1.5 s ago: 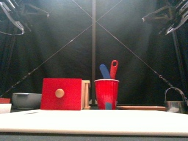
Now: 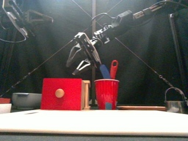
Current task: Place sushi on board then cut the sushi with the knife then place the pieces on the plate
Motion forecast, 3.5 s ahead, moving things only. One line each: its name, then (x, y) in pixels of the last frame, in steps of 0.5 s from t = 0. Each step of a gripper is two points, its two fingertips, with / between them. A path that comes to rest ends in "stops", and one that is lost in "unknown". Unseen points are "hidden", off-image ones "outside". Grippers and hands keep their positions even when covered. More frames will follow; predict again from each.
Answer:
dark green sushi roll: hidden hidden hidden hidden hidden hidden (68, 65) (79, 56)
right gripper: (73, 74)/(67, 66) (77, 78)/(66, 72) (80, 82)/(64, 77) (81, 86)/(63, 82) (78, 89)/(62, 85) (74, 88)/(63, 86) (73, 69)/(65, 67) (84, 49)/(75, 47)

